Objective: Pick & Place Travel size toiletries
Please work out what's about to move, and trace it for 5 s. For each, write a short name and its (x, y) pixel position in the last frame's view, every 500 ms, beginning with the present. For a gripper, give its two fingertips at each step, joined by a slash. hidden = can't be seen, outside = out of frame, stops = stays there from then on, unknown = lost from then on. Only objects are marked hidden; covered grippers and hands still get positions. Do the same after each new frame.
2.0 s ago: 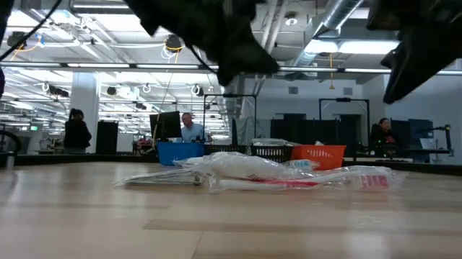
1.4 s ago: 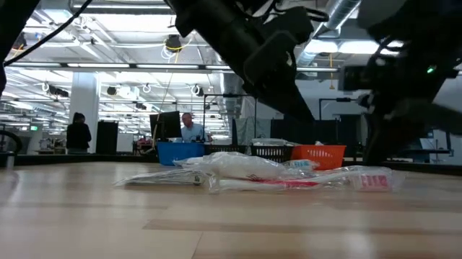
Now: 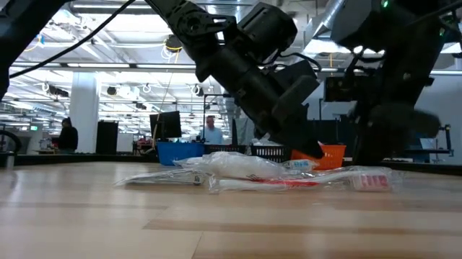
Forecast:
dark slim wrapped packet: hidden hidden (331, 166) (331, 166) (329, 167) (325, 168) (313, 145) (286, 88) (260, 71) (243, 105) (238, 123)
robot's left gripper: (321, 155)/(321, 155) (322, 166)/(322, 166) (317, 177)/(317, 177) (316, 177)/(316, 177) (318, 176)/(318, 176) (321, 172)/(321, 172) (313, 174)/(313, 174) (283, 136)/(283, 136) (200, 108)/(200, 108) (157, 79)/(157, 79) (162, 71)/(162, 71)
robot's right gripper: (355, 176)/(354, 175) (344, 126)/(343, 130) (358, 155)/(360, 154) (329, 146)/(336, 156) (323, 146)/(334, 161) (313, 169)/(323, 180) (325, 177)/(325, 177) (299, 89)/(299, 89) (256, 66)/(256, 66) (240, 114)/(240, 114) (240, 132)/(240, 132)

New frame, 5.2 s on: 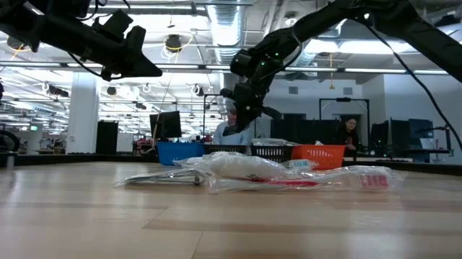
robot's left gripper: (163, 73)/(163, 73) (165, 73)/(165, 73) (166, 72)/(166, 72) (170, 65)/(170, 65) (177, 56)/(177, 56) (214, 65)/(214, 65) (201, 116)/(201, 116) (211, 138)/(212, 139) (175, 154)/(193, 148) (168, 161)/(188, 153) (181, 167)/(198, 157)
robot's right gripper: (237, 131)/(236, 131) (230, 129)/(228, 128) (229, 129)/(226, 127) (230, 112)/(228, 111) (245, 65)/(245, 65) (294, 75)/(294, 75) (300, 69)/(300, 69) (311, 88)/(311, 88) (316, 86)/(316, 86) stops

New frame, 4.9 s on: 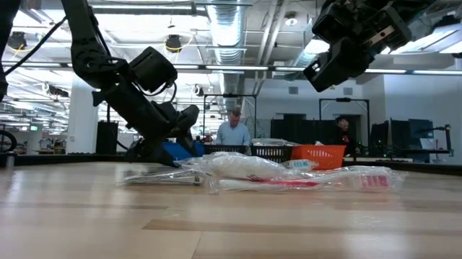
flat clear printed packet: (163, 178) (163, 178) (163, 178) (163, 178) (163, 178) (168, 175) (174, 157) (179, 135) (183, 121) (187, 139) hidden
robot's left gripper: (180, 167)/(198, 157) (179, 144)/(192, 127) (183, 86)/(182, 69) (204, 143)/(201, 144) (184, 162)/(177, 163) (182, 187)/(178, 191) (187, 139)/(188, 139) (194, 85)/(195, 85) (193, 121)/(193, 121) (196, 140)/(196, 140) (189, 141)/(195, 141)
robot's right gripper: (315, 83)/(315, 83) (321, 88)/(321, 88) (322, 89)/(322, 89) (329, 93)/(329, 93) (331, 94)/(331, 94) (336, 98)/(336, 98) (341, 101)/(341, 101) (353, 97)/(353, 97) (363, 86)/(363, 86) (373, 84)/(373, 84) (374, 84)/(374, 84)

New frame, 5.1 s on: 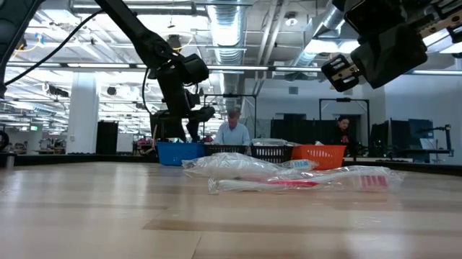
small clear packet: hidden hidden hidden hidden hidden hidden hidden (198, 163) (196, 137) (198, 155) (199, 166)
white cotton in clear bag: (235, 167) (235, 167) (235, 167) (235, 167) (235, 167) (235, 167) (235, 167) (235, 167) (235, 167) (240, 166) (244, 166)
robot's left gripper: (187, 141)/(196, 141) (201, 103)/(211, 101) (228, 78)/(235, 73) (225, 98)/(222, 97) (214, 151)/(209, 156) (213, 152)/(209, 156) (196, 164)/(192, 169) (189, 171)/(184, 176) (205, 135)/(199, 140) (207, 155)/(197, 161) (206, 172)/(195, 179)
robot's right gripper: (374, 84)/(374, 84) (383, 76)/(383, 76) (384, 65)/(384, 65) (379, 26)/(379, 26) (381, 31)/(381, 31) (381, 34)/(381, 34) (381, 34)/(381, 34) (353, 36)/(353, 36) (312, 78)/(312, 78) (303, 89)/(303, 89) (303, 88)/(303, 88)

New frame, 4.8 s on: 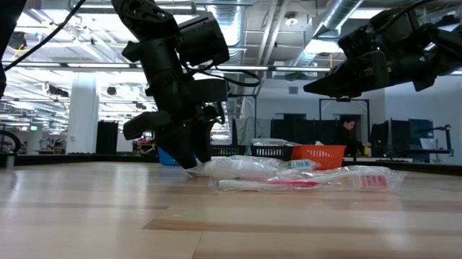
small clear packet: (199, 166) (196, 164) (194, 135) (195, 104) (190, 127) (185, 139) hidden hidden hidden hidden hidden
wrapped blue toothbrush: (279, 168) (281, 168) (286, 168) stops
robot's left gripper: (206, 172)/(194, 179) (203, 175)/(197, 178) (212, 129)/(213, 130) (192, 105)/(193, 105) (196, 127)/(196, 127) (194, 139)/(194, 139) (190, 146)/(191, 146) (186, 149)/(187, 149) (185, 149)/(188, 149) (185, 131)/(194, 129) (218, 93)/(223, 90)

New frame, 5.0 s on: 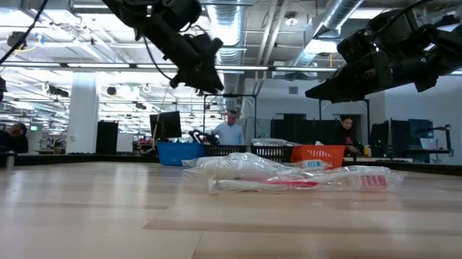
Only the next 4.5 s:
wrapped red toothbrush: (306, 181) (306, 181) (306, 181) (306, 181) (316, 187) (325, 190) (326, 191) (346, 194) (351, 195) (351, 195)
white cotton in clear bag: (249, 165) (249, 165) (256, 163) (268, 160) (290, 159) (298, 160) (299, 160) (314, 166) (318, 168) (318, 168)
cotton balls in clear bag: (232, 170) (232, 170) (233, 170) (235, 170) (242, 176) (245, 179) stops
robot's left gripper: (218, 93)/(223, 90) (245, 136)/(245, 136) (249, 161)/(249, 161) (250, 171)/(250, 171) (254, 179)/(254, 179) (259, 120)/(259, 120) (268, 158)/(268, 158) (295, 141)/(295, 141) (247, 175)/(247, 175) (233, 175)/(233, 175)
robot's right gripper: (305, 94)/(305, 94) (304, 90)/(304, 90) (305, 93)/(305, 93) (305, 93)/(305, 93) (309, 104)/(309, 104) (305, 92)/(305, 92) (319, 92)/(319, 92) (291, 134)/(291, 134) (280, 154)/(280, 154) (265, 147)/(265, 147)

